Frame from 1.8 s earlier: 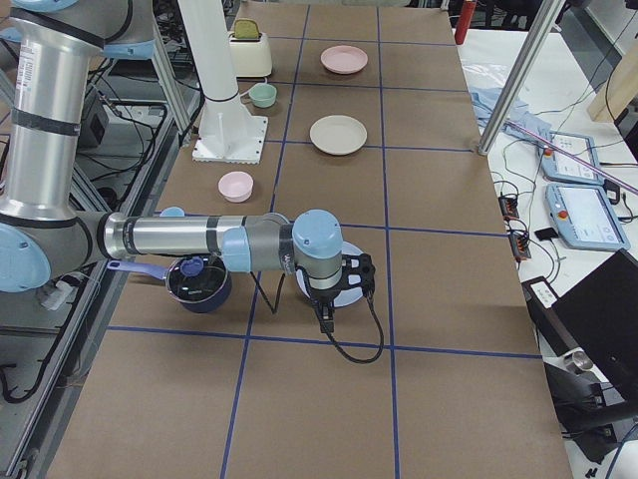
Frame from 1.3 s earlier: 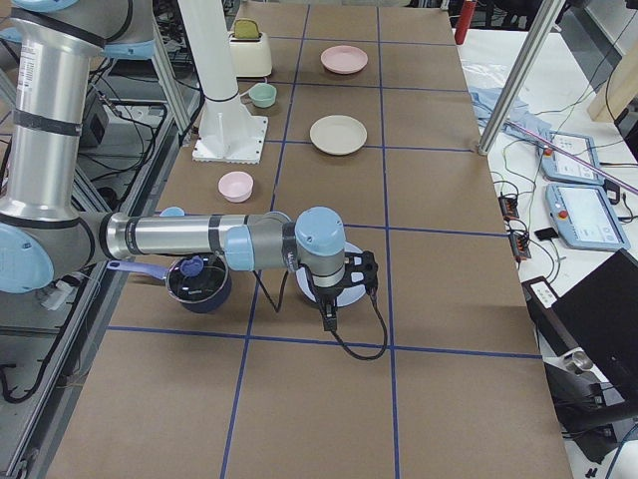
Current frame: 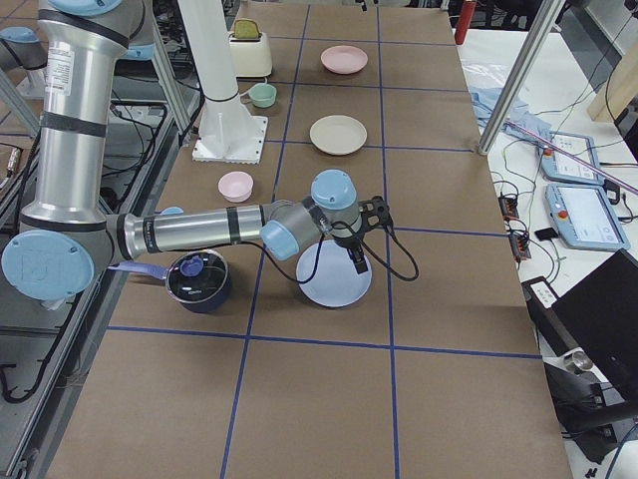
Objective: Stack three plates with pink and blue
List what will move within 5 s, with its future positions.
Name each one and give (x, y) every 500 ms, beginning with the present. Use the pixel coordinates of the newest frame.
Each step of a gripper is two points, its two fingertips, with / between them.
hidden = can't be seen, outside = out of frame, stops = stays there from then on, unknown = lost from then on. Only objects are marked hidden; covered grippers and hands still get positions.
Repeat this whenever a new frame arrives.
pink plate: (344, 59) (344, 59) (344, 59) (346, 60) (349, 62) (352, 63) (349, 83) (344, 109) (340, 129) stops
robot's left gripper: (376, 8)/(365, 15) (359, 36)/(352, 43) (353, 47)/(348, 55) (351, 56)/(348, 59) (352, 58)/(351, 59) (362, 55)/(361, 56) (370, 56)/(369, 57) (356, 94)/(355, 94) (347, 115)/(347, 116) (345, 117)/(345, 118) (352, 99)/(348, 105)

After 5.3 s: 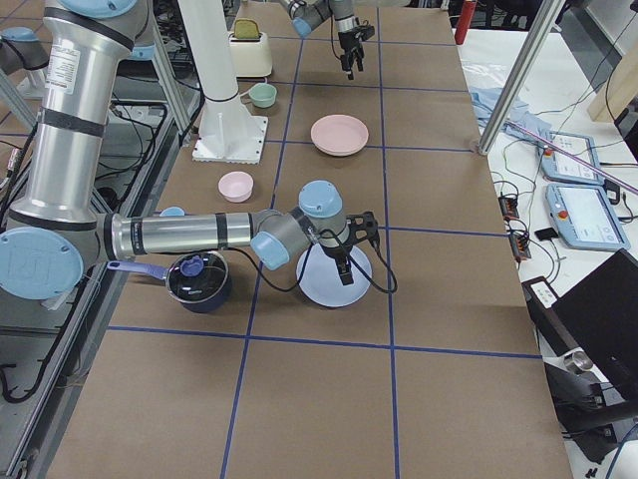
light blue plate: (334, 273) (334, 273) (334, 273) (334, 271) (333, 261) (349, 216) (357, 175) (349, 148) (342, 128) (340, 132) (339, 134)
robot's left gripper: (361, 76)/(352, 83) (367, 49)/(356, 57) stops
robot's right gripper: (343, 251)/(350, 280) (339, 274)/(343, 302) (333, 290)/(335, 310) (333, 298)/(334, 308) (339, 289)/(340, 291) (354, 250)/(354, 251) (361, 186)/(361, 187) (350, 154)/(350, 156) (341, 145)/(340, 146) (342, 146)/(342, 146) (341, 139)/(341, 150)

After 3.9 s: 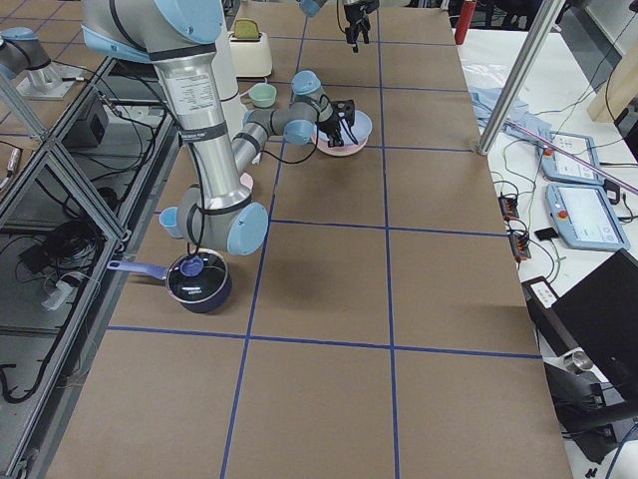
robot's left gripper: (367, 48)/(356, 56) (367, 48)/(356, 56) (367, 48)/(356, 56) (366, 48)/(356, 56) (368, 46)/(358, 54) (370, 40)/(359, 49) (372, 22)/(364, 32) outside/(360, 9) outside/(355, 3) stops
robot's right gripper: (342, 145)/(342, 146) (342, 145)/(342, 146) (342, 141)/(341, 149) (350, 137)/(350, 155) (371, 176)/(382, 195) (356, 252)/(370, 278) (324, 310)/(333, 343) (320, 318)/(327, 352) stops

